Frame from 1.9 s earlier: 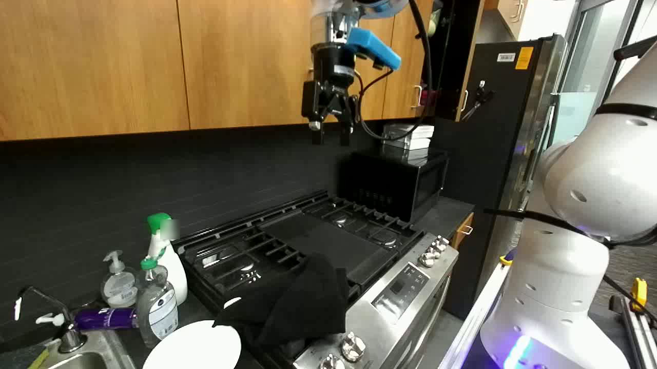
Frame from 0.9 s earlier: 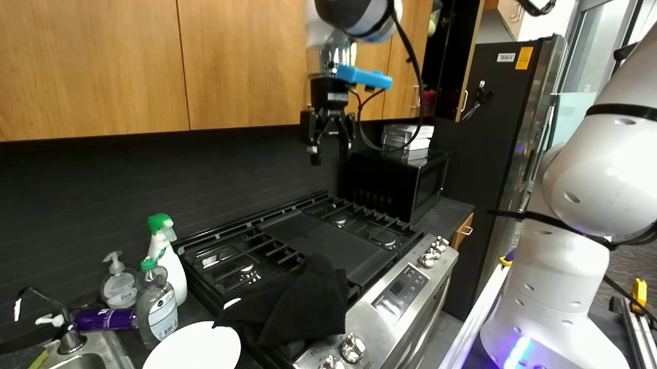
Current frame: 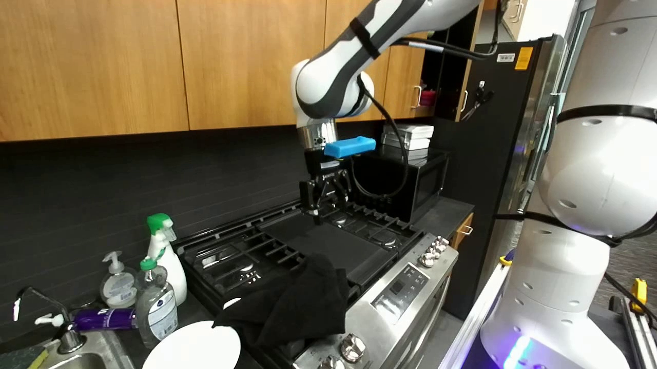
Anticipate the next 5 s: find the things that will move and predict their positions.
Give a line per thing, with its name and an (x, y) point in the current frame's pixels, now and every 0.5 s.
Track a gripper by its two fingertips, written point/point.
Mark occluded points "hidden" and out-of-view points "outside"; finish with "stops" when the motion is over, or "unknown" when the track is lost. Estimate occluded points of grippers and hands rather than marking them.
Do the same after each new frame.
black cloth: (292, 304) (292, 304) (292, 304) (292, 304) (291, 305) (291, 305) (291, 305) (287, 308) (290, 311) (302, 308) (326, 296)
gripper: (342, 212)/(320, 224) (343, 252)/(322, 269) (342, 256)/(322, 274) (338, 256)/(320, 275) (341, 269)/(326, 292) (343, 296)/(332, 325) (343, 314)/(338, 331) (341, 323)/(340, 327) (345, 312)/(344, 315) (363, 287)/(362, 290) (376, 275)/(375, 278)

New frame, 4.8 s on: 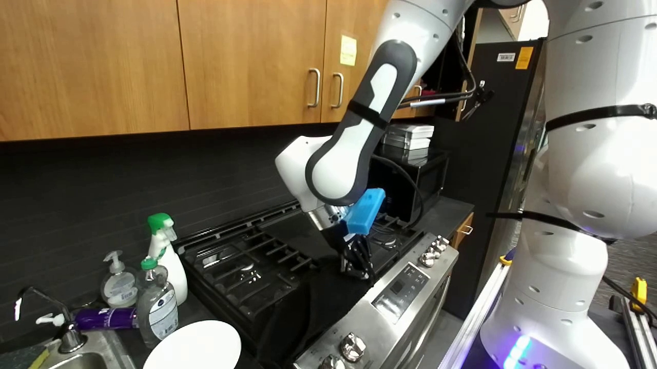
black cloth: (313, 302) (346, 287) (375, 268) (387, 230) (404, 204) (409, 201) (380, 196) (376, 186) (383, 175) (386, 168) (372, 162)
gripper: (371, 280)/(370, 283) (391, 262)/(391, 265) (405, 229)/(404, 232) (422, 197)/(420, 200) (440, 179)/(439, 180) (443, 175)/(441, 176) (409, 179)/(407, 180) (396, 152)/(393, 153) (401, 148)/(398, 148) (403, 148)/(400, 149) (382, 143)/(379, 144)

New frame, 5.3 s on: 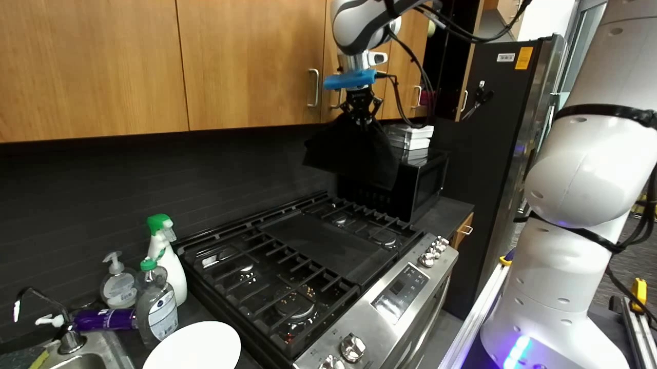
black cloth: (353, 151) (377, 154) (402, 156) (415, 158) (415, 154) (415, 150) (414, 152) (413, 154) (416, 155) (424, 156) (430, 162)
gripper: (367, 132)/(364, 132) (385, 129)/(383, 129) (411, 133)/(410, 133) (419, 142)/(418, 142) (417, 135)/(415, 135) (422, 138)/(420, 138) (418, 141)/(417, 140) (418, 141)/(417, 140) (420, 140)/(419, 140) (427, 140)/(426, 140) (431, 147)/(430, 147)

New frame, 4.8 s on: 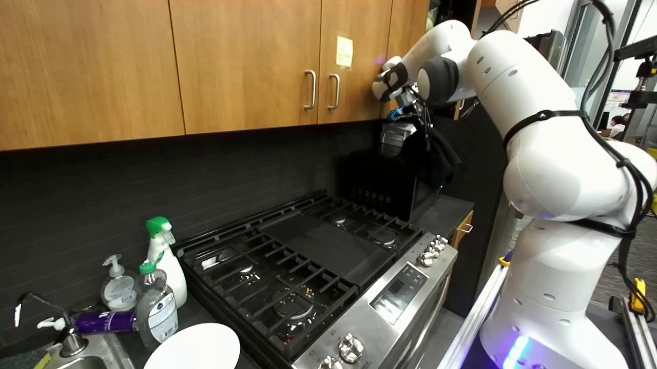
black cloth: (429, 158) (432, 167) (426, 161) (419, 155) (414, 151) (413, 150) (412, 157) (418, 162) (424, 204) (426, 220) (426, 220)
gripper: (429, 142)/(429, 142) (434, 151)/(434, 151) (422, 140)/(421, 140) (407, 131)/(406, 131) (410, 133)/(409, 133) (407, 127)/(407, 127) (405, 132)/(405, 132) (414, 138)/(414, 137) (442, 127)/(441, 127) (463, 138)/(462, 139) (472, 142)/(467, 145)

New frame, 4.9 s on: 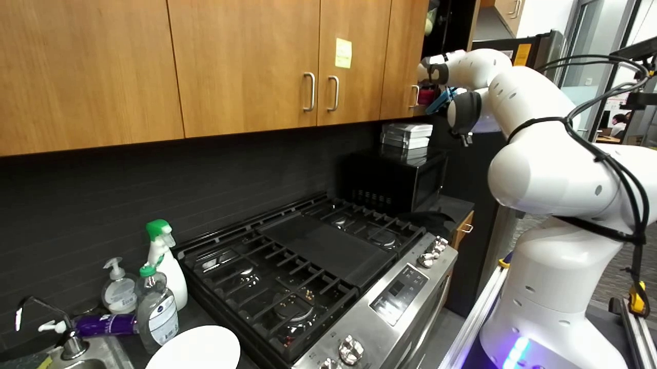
gripper: (470, 143)/(466, 145) (504, 112)/(486, 126) (533, 71)/(508, 94) (522, 85)/(502, 105) (514, 118)/(499, 135) (510, 150)/(489, 166) (495, 168)/(471, 180) (488, 170)/(464, 181) (485, 175)/(462, 182) (468, 193)/(444, 196) (448, 199)/(426, 202)

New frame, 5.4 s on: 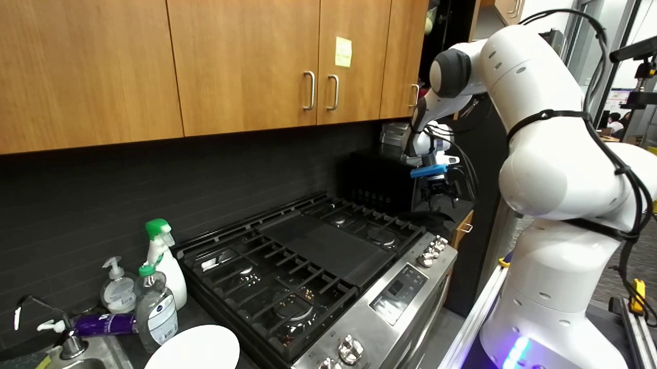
gripper: (454, 207)/(433, 209) (421, 198)/(404, 198) (421, 199)/(403, 199) (425, 206)/(406, 206) (432, 217)/(414, 217) (445, 210)/(427, 212) (447, 208)/(429, 213) (445, 211)/(427, 215) (439, 205)/(423, 210) (440, 206)/(428, 213) (437, 211)/(425, 215)

